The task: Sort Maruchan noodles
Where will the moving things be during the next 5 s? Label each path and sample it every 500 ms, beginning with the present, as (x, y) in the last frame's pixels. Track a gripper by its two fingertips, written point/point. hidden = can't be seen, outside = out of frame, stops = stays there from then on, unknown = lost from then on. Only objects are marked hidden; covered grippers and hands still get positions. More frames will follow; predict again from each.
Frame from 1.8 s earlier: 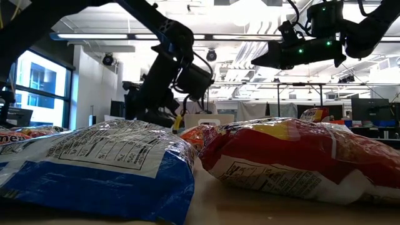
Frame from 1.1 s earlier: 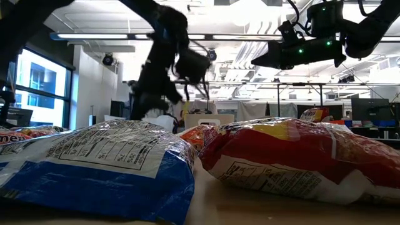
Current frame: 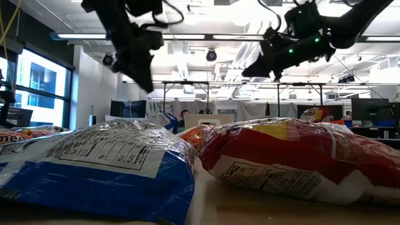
blue soy sauce ramen packet: (156, 126) (156, 126) (156, 126) (155, 124) (152, 121) (160, 122) (165, 128) (164, 133) stops
robot's left gripper: (152, 91)/(154, 90) (156, 89)/(155, 85) (164, 115)/(158, 112) (160, 123)/(155, 120) (150, 116)/(149, 116) (155, 84)/(155, 84) (145, 84)/(145, 84) (148, 108)/(148, 106) (173, 104)/(175, 102) (165, 113)/(167, 110) (157, 134)/(157, 134)
robot's right gripper: (239, 75)/(240, 75) (235, 76)/(237, 77) (237, 80)/(238, 81) (237, 80)/(238, 80) (237, 80)/(238, 80) (235, 74)/(235, 76) (228, 60)/(229, 67) (229, 66)/(231, 71) (232, 75)/(233, 76) stops

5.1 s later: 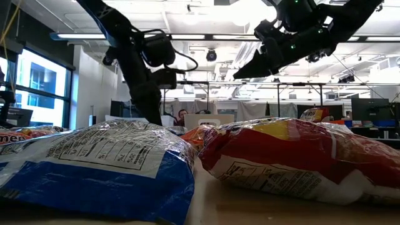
blue soy sauce ramen packet: (162, 134) (155, 132) (162, 86) (172, 28) (179, 1) (182, 3) (191, 9) (189, 14) (187, 19) (196, 56) (206, 94)
robot's left gripper: (158, 134)/(157, 134) (152, 129)/(152, 129) (159, 84)/(159, 84) (170, 0)/(170, 0) outside outside (190, 0)/(190, 0) (192, 5)/(192, 5) (175, 30)/(173, 25) (167, 55)/(166, 52) (162, 52)/(161, 50)
robot's right gripper: (233, 77)/(233, 77) (233, 77)/(233, 77) (233, 76)/(233, 77) (228, 25)/(223, 28) outside outside outside outside (180, 4)/(180, 5) (200, 52)/(200, 52) (203, 99)/(204, 99)

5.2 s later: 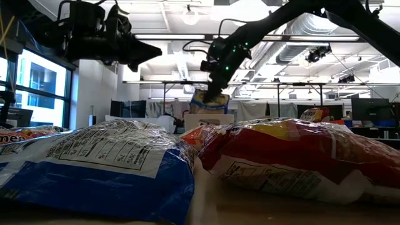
blue soy sauce ramen packet: (209, 109) (211, 110) (211, 116) (211, 124) stops
robot's right gripper: (204, 103)/(204, 103) (205, 105)/(205, 104) (206, 110)/(207, 110) (205, 118)/(205, 117) (203, 119)/(205, 117) (201, 116)/(203, 113) (203, 115)/(205, 113) (203, 102)/(205, 100) (211, 97)/(211, 97) (210, 121)/(210, 121) (207, 115)/(207, 115)

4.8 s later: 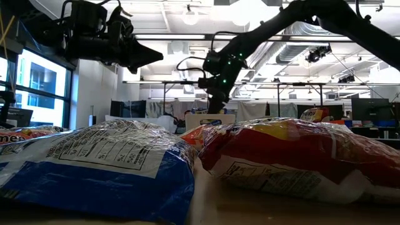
orange chicken ramen packet: (7, 141) (7, 141) (7, 141) (7, 141) (7, 141) (7, 141) (7, 141) (7, 140) (12, 134) (48, 100) (117, 58)
robot's left gripper: (163, 57)/(163, 56) (163, 59)/(163, 58) (163, 66)/(163, 65) (138, 86)/(138, 86) (58, 68)/(57, 67) outside outside outside outside (16, 52)/(16, 52) (97, 23)/(97, 23)
robot's right gripper: (208, 120)/(208, 120) (211, 96)/(211, 96) (220, 85)/(220, 85) (243, 66)/(243, 66) (244, 69)/(244, 69) (245, 72)/(245, 72) (245, 81)/(245, 81) (244, 82)/(244, 82) (243, 80)/(243, 80) (240, 68)/(240, 68) (239, 41)/(234, 47)

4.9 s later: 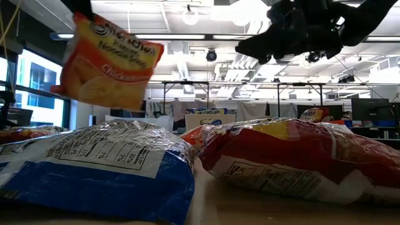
orange chicken ramen packet: (109, 64) (151, 33) (148, 7) (151, 9) (152, 12) (157, 10) (164, 5) (165, 16) (160, 45) (158, 50) (157, 46)
robot's left gripper: (91, 23)/(91, 23) outside outside outside outside outside outside outside outside (143, 24)/(147, 4) (153, 39)/(154, 23)
robot's right gripper: (239, 45)/(236, 49) (212, 29)/(203, 44) (179, 12)/(169, 28) (184, 11)/(173, 24) (189, 13)/(176, 27) (187, 5)/(174, 19) outside/(171, 7) (178, 1)/(175, 6) (172, 43)/(171, 46) (169, 42)/(167, 44) (169, 43)/(167, 44)

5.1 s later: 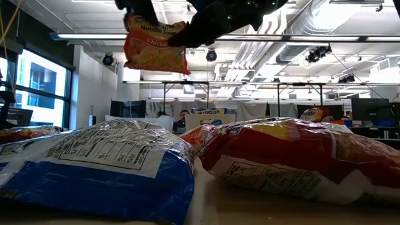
orange chicken ramen packet: (156, 46) (157, 47) (151, 45) (128, 76) (131, 95) (129, 111) (130, 114) (129, 116) (130, 118) (129, 120) (126, 120)
robot's left gripper: (155, 42)/(156, 28) (158, 47)/(157, 42) (150, 43)/(150, 41) (125, 76)/(127, 75) (131, 96)/(134, 96) (129, 112)/(132, 112) (130, 116)/(133, 116) (128, 115)/(134, 116) (128, 117)/(131, 117) (130, 117)/(130, 117) (124, 117)/(125, 117)
robot's right gripper: (169, 43)/(167, 44) (169, 44)/(167, 45) (186, 41)/(184, 42) (220, 56)/(220, 56) (228, 60)/(228, 60) (229, 63)/(229, 63) (229, 63)/(229, 63) (230, 64)/(230, 64) (230, 65)/(230, 65) (231, 66)/(231, 66) (232, 70)/(232, 70)

